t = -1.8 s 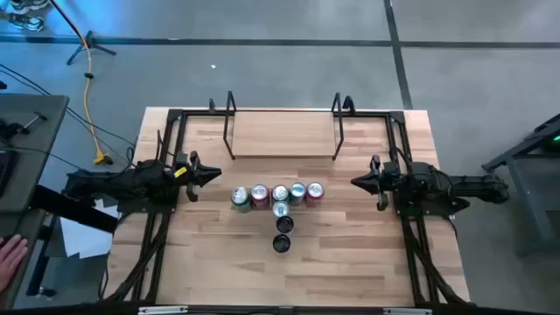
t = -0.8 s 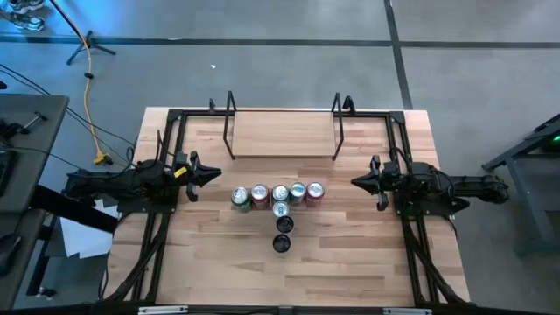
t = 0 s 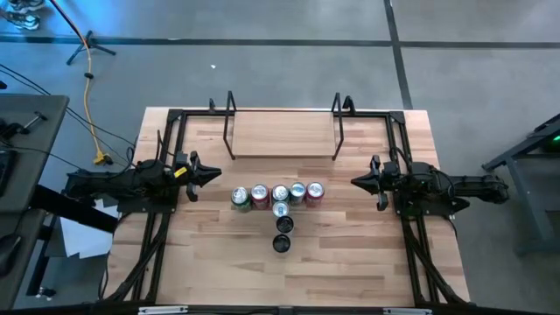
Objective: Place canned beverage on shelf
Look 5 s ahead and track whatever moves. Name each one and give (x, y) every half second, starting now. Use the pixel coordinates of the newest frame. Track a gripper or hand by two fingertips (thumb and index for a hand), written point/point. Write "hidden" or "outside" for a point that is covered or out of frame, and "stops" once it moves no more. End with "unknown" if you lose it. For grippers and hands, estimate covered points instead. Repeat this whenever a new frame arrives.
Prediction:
robot's left gripper: (221, 172)/(221, 172) (221, 172)/(221, 172) (221, 172)/(221, 172) (221, 172)/(221, 172) (221, 172)/(221, 172) (221, 172)/(221, 172) (221, 172)/(221, 172) (221, 171)/(221, 171) (216, 161)/(216, 161) (209, 149)/(205, 156) (219, 145)/(215, 167)

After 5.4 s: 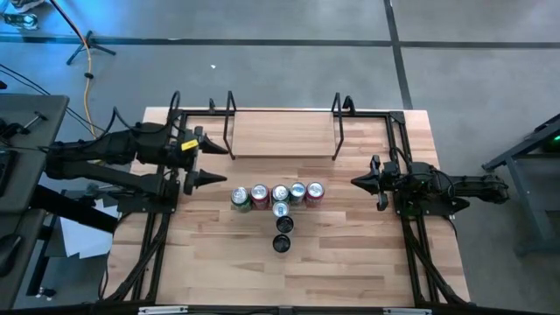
green beverage can: (241, 199) (241, 199) (241, 199) (241, 199) (241, 199) (242, 199) (242, 199) (239, 177) (248, 131) (254, 120) (260, 120)
robot's left gripper: (228, 153)/(226, 175) (225, 158)/(224, 178) (219, 165)/(219, 185) (227, 176)/(227, 194) (236, 184)/(237, 203) (240, 186)/(243, 205) (240, 190)/(242, 203) (234, 163)/(237, 177) (245, 116)/(251, 127) (248, 112)/(257, 120) (253, 111)/(263, 117)

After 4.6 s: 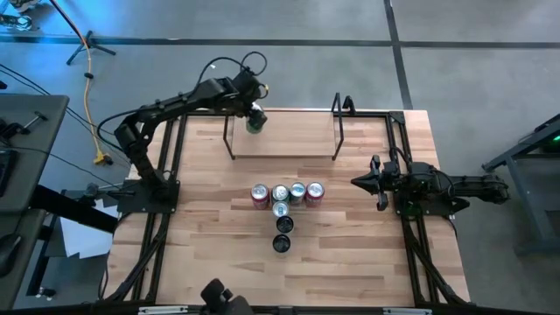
robot's left gripper: (250, 110)/(259, 118) (254, 113)/(264, 118) (254, 115)/(264, 121) (253, 116)/(264, 123) (249, 108)/(265, 118) (238, 104)/(258, 110) (244, 107)/(264, 112) (246, 108)/(267, 113) (244, 114)/(266, 116) (241, 120)/(263, 118) (241, 119)/(263, 116)

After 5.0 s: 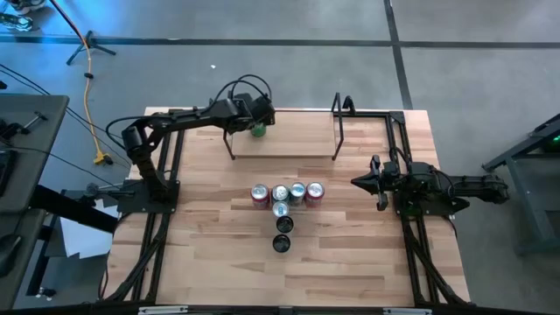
green beverage can: (258, 123) (265, 123) (266, 123) (263, 117) (260, 112) (261, 113) (262, 118) stops
robot's left gripper: (241, 119)/(263, 116) (252, 121)/(272, 116) (255, 122)/(273, 117) (257, 117)/(269, 117) (255, 108)/(265, 113) (254, 109)/(263, 115) (256, 111)/(266, 117) (254, 113)/(264, 120) (254, 113)/(264, 120) (253, 112)/(264, 120) (252, 107)/(266, 116)

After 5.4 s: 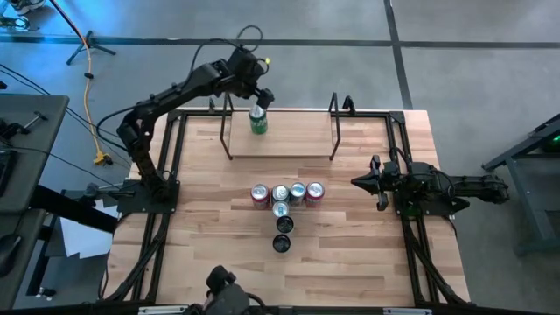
green beverage can: (258, 120) (258, 120) (258, 120) (258, 120) (256, 121) (250, 121) (244, 122) (241, 121) (239, 121) (239, 121) hidden
human hand: outside outside outside (260, 313)/(252, 301) (253, 312)/(244, 298) (246, 313)/(235, 300) (239, 313)/(227, 301) (233, 312)/(222, 298) (229, 312)/(219, 297) outside outside
robot's left gripper: (256, 89)/(271, 98) (266, 93)/(277, 107) (269, 94)/(278, 107) (281, 111)/(281, 112) (272, 117)/(272, 117) (263, 122)/(263, 122) (256, 122)/(256, 122) (251, 118)/(251, 118) (251, 114)/(251, 114) (245, 117)/(245, 117) (235, 135)/(235, 135)

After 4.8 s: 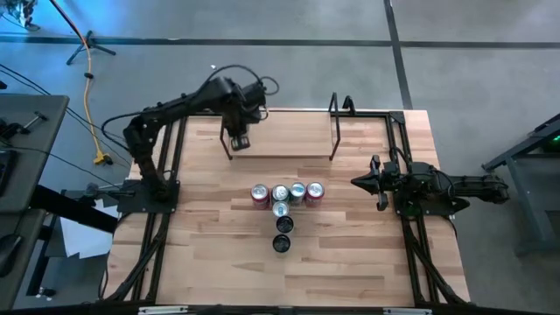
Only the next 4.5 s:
robot's left gripper: (237, 134)/(237, 134) (234, 129)/(234, 129) (236, 122)/(236, 122) (239, 118)/(239, 118) (244, 113)/(244, 113) (243, 112)/(243, 112) (234, 112)/(234, 112) (213, 102)/(213, 102) (213, 109)/(213, 109) (222, 112)/(222, 112)

